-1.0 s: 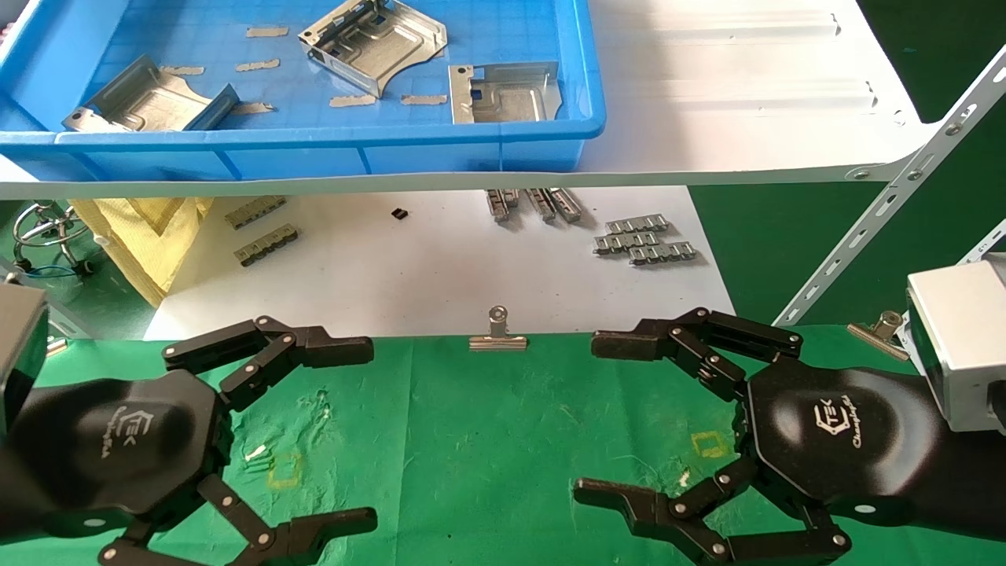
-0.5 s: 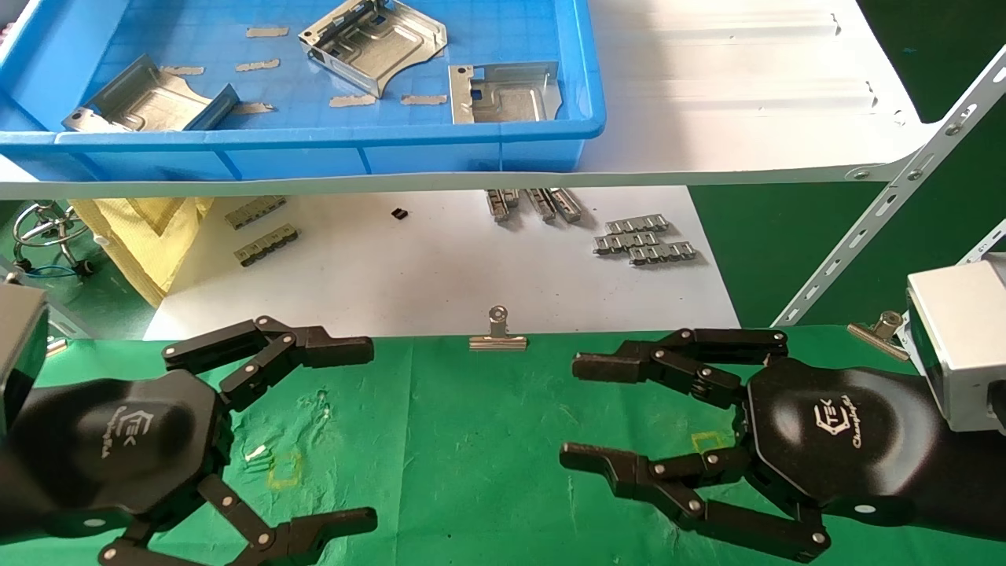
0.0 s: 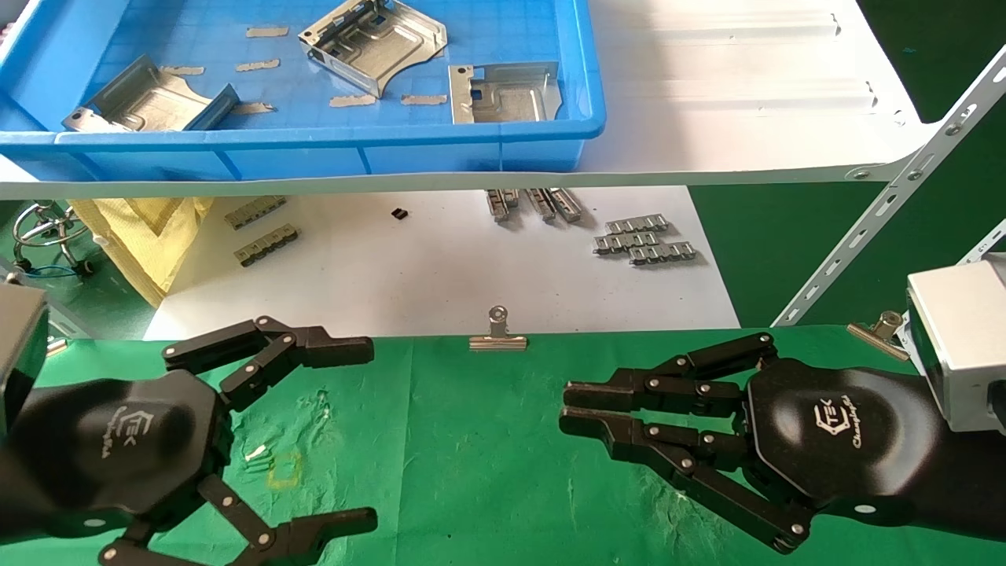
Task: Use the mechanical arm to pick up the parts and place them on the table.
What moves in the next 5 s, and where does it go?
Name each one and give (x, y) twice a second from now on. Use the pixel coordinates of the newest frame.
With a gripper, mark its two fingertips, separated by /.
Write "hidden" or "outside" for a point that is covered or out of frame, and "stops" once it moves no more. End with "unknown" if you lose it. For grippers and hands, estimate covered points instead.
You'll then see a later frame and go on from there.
silver sheet-metal bracket: (374, 44) (374, 44) (374, 44) (375, 45) (377, 45) (383, 39) (402, 30) (448, 83) (393, 281) (314, 427) (286, 448)
robot's left gripper: (372, 465)/(364, 334) (391, 153)/(353, 76) outside (380, 14)/outside (372, 22)/outside (359, 12)/(346, 2) outside (421, 29)/(416, 18) (387, 224)/(386, 210) (314, 377)/(315, 365) (298, 403)/(300, 392)
robot's right gripper: (565, 429)/(567, 395) (564, 416)/(565, 407) (564, 415)/(565, 407) (564, 415)/(565, 407) (564, 415)/(565, 407) (564, 415)/(565, 407) (564, 420)/(565, 403) (568, 448)/(572, 378) (582, 485)/(587, 353) (592, 503)/(597, 342) (593, 504)/(598, 341)

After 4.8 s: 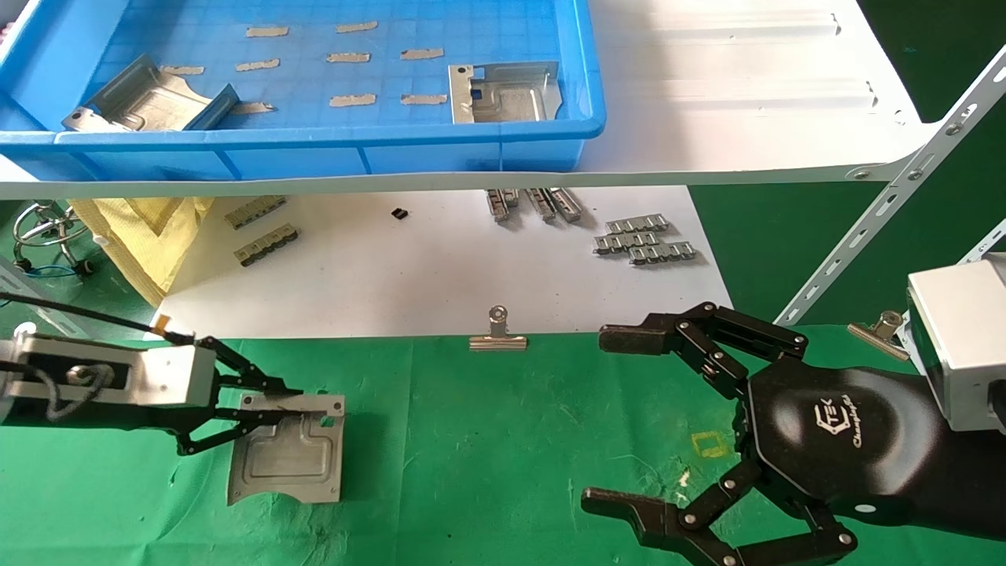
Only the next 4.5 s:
robot's left gripper: (297, 402)/(299, 391) (321, 383)/(321, 364) (352, 355)/(343, 310) (356, 371)/(342, 300) (366, 385)/(351, 299) (371, 407)/(358, 309) (371, 456)/(364, 335) (371, 509)/(369, 364) stops

